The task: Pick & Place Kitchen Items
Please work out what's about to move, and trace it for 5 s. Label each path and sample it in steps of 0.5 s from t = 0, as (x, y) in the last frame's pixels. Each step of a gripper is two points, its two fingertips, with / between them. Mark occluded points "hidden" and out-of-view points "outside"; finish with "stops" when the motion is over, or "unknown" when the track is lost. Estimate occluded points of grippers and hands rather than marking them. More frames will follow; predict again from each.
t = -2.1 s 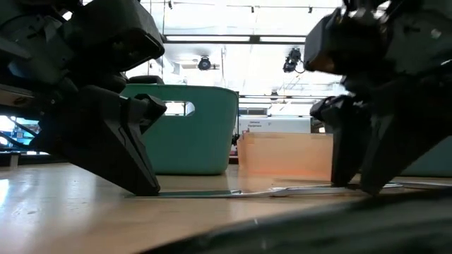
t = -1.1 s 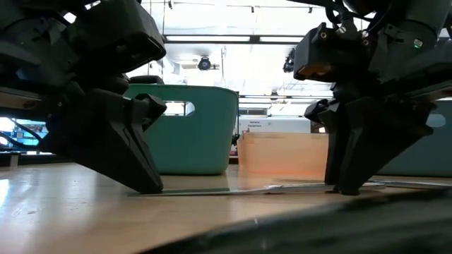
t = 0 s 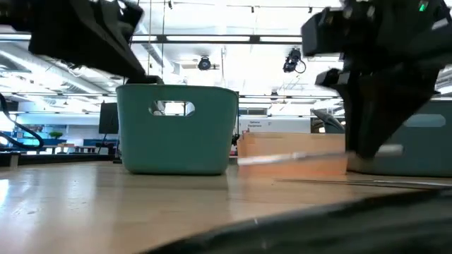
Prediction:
silver table knife: (321, 155) (325, 10) (294, 23) (288, 114) (294, 123) hidden hidden hidden hidden hidden hidden
robot's left gripper: (142, 75)/(141, 75) outside (140, 6)/(140, 6) stops
robot's right gripper: (362, 155)/(354, 153) (323, 11)/(319, 15) (293, 27)/(295, 29) (284, 112)/(287, 111) (291, 124)/(295, 124) (291, 147)/(295, 147) (293, 149)/(297, 150) (295, 152)/(299, 153) (298, 157)/(303, 158) (284, 139)/(288, 140) (279, 1)/(279, 2)

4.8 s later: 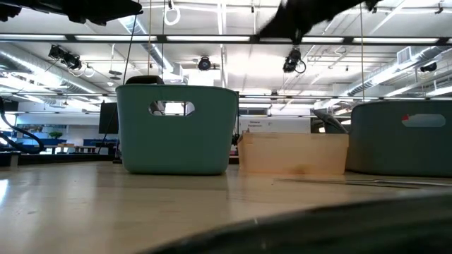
black ladle: (346, 227) (346, 227) (346, 227) (346, 227) (346, 227) (346, 227) (346, 227) (346, 227) (338, 223) (333, 205) (367, 139)
robot's right gripper: (253, 42)/(253, 42) (306, 30)/(306, 30) (351, 93)/(347, 97) (363, 126)/(349, 130) (393, 59)/(368, 75) outside outside outside outside outside outside

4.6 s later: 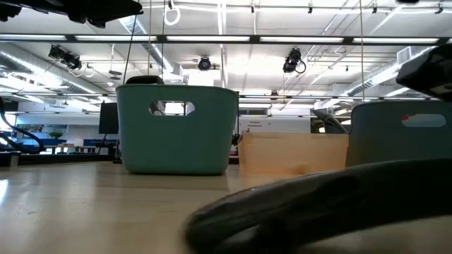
black ladle: (332, 200) (376, 123) (420, 47) (400, 25) (395, 19) (382, 49) (359, 87) (349, 110) (350, 125) (350, 132) (348, 132)
robot's right gripper: outside outside outside outside outside (342, 17)/(344, 18) (328, 75)/(331, 76) (328, 102)/(331, 103) (339, 114)/(342, 115) (342, 129)/(346, 129) (334, 125)/(346, 127)

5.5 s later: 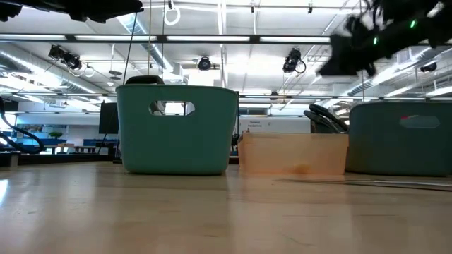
silver table knife: (377, 183) (377, 183) (377, 183) (377, 183) (377, 183) (377, 183) (376, 183) (373, 184) (362, 185) (351, 186) (347, 189)
robot's right gripper: (315, 75)/(321, 78) outside (360, 21)/(360, 21) (354, 28)/(353, 28) (348, 57)/(348, 58) (353, 103)/(347, 109) (388, 165)/(380, 166) (392, 201)/(386, 197) (385, 204)/(381, 202) (367, 192)/(363, 191) (357, 176)/(356, 176)

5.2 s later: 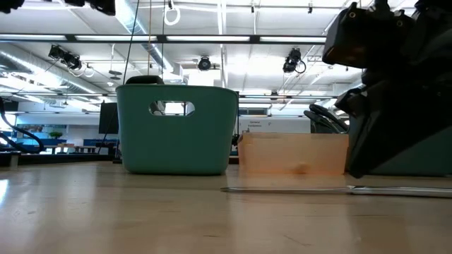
silver table knife: (347, 190) (353, 192) (356, 193) (357, 193) (359, 194) (360, 194) (360, 195) (362, 195) (362, 195) (362, 195) (366, 196)
robot's left gripper: outside outside (281, 111)/(281, 111) (244, 172)/(244, 172) (242, 174)/(242, 174) (242, 212)/(242, 212) (229, 219)/(229, 220) (244, 173)/(244, 173) (265, 156)/(264, 156) (264, 180)/(263, 180) (254, 205)/(254, 205)
robot's right gripper: (352, 174)/(351, 174) (376, 184)/(369, 182) (386, 186)/(376, 184) (386, 186)/(376, 184) (375, 182)/(367, 180) (374, 182)/(366, 180) (389, 185)/(377, 182) (374, 155)/(363, 153) (370, 154)/(361, 153) (374, 157)/(364, 155) (391, 164)/(379, 162)

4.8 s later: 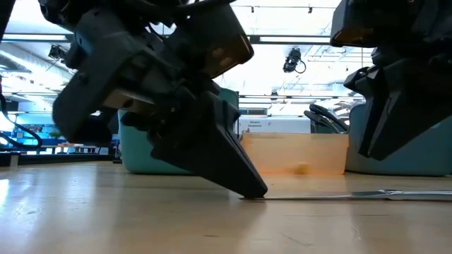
silver table knife: (363, 195) (371, 196) (371, 196) (371, 196) (372, 197) (376, 198) (373, 198) (371, 198) (369, 198) (367, 198) (365, 197)
robot's left gripper: (261, 194)/(261, 194) (257, 233)/(257, 233) (258, 233)/(258, 233) (258, 233)/(258, 233) (257, 234)/(257, 234) (267, 228)/(267, 228) (246, 241)/(245, 241) (247, 238)/(247, 238) (272, 145)/(272, 145) (276, 138)/(276, 138) (279, 135)/(279, 135)
robot's right gripper: (375, 157)/(364, 155) (432, 164)/(406, 162) outside outside outside outside outside outside outside outside outside

